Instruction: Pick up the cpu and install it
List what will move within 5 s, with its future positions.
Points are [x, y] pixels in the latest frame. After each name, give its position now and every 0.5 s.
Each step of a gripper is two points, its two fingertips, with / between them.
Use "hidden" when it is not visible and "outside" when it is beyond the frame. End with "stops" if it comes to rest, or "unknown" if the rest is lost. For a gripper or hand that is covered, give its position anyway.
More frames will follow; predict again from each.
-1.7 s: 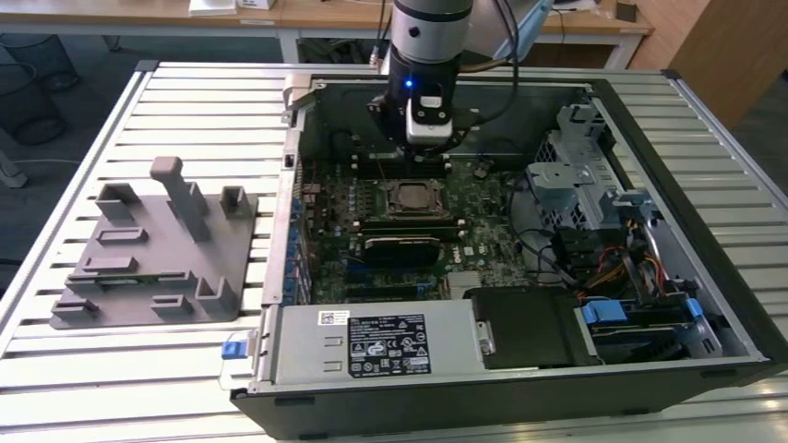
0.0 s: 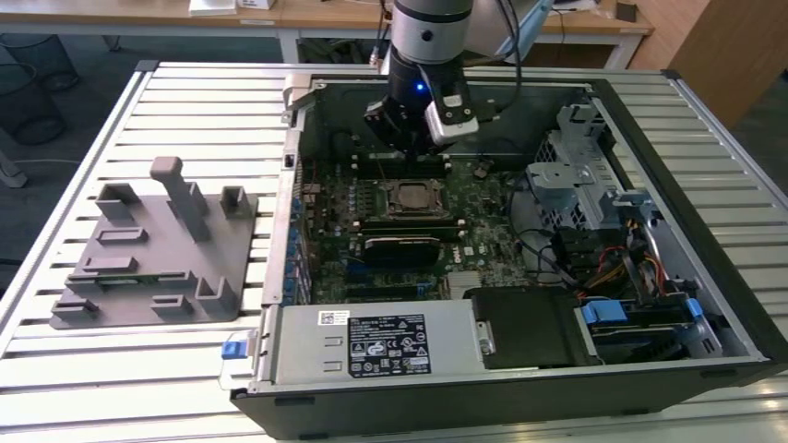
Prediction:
gripper: [408, 177]/[408, 177] [408, 177]/[408, 177] [406, 177]/[405, 177] [400, 177]/[399, 177] [397, 178]/[397, 178] [395, 178]/[395, 178] [390, 178]/[390, 178] [384, 178]/[384, 178] [378, 177]/[378, 177] [374, 175]/[373, 175] [370, 172]/[370, 172]

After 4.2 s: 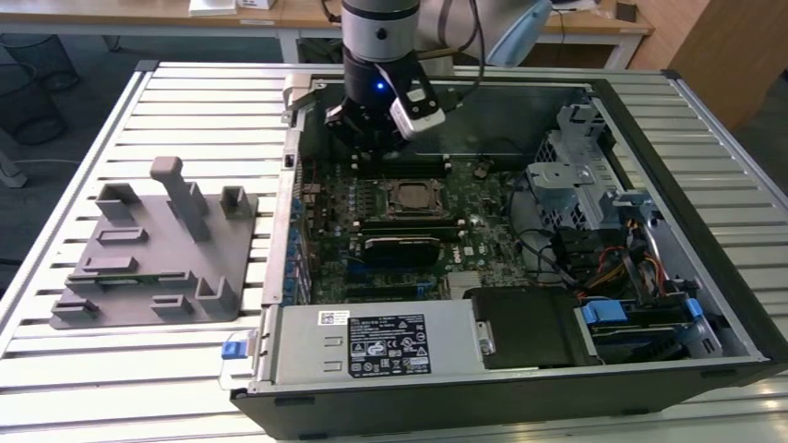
thin metal CPU socket lever: [382, 174] [382, 174] [382, 174] [382, 174] [384, 170] [388, 169] [393, 169] [398, 170] [403, 171] stops
gripper: [376, 176]/[376, 176] [372, 174]/[372, 174] [369, 171]/[369, 171] [367, 167]/[367, 167] [367, 164]/[367, 164] [371, 164]/[370, 164] [377, 164]/[377, 164] [382, 164]/[382, 164] stops

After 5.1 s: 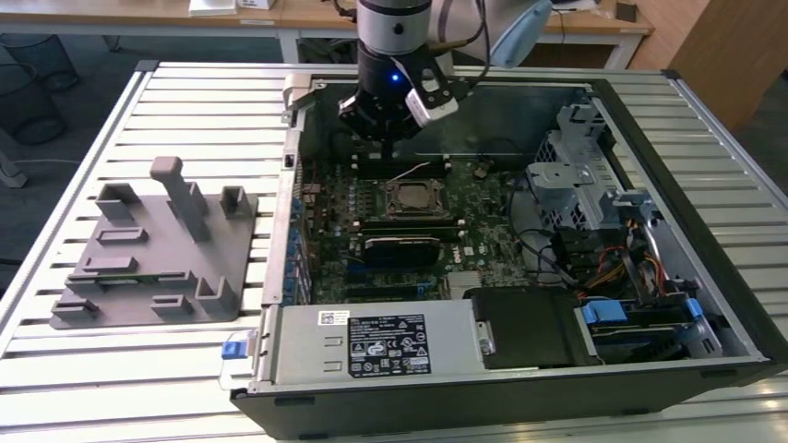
gripper: [385, 164]/[385, 164] [385, 163]/[385, 163] [386, 164]/[386, 164] [393, 166]/[392, 166] [397, 172]/[396, 172] [400, 173]/[400, 173] [403, 173]/[403, 173] [406, 173]/[405, 173] [408, 173]/[408, 173] stops

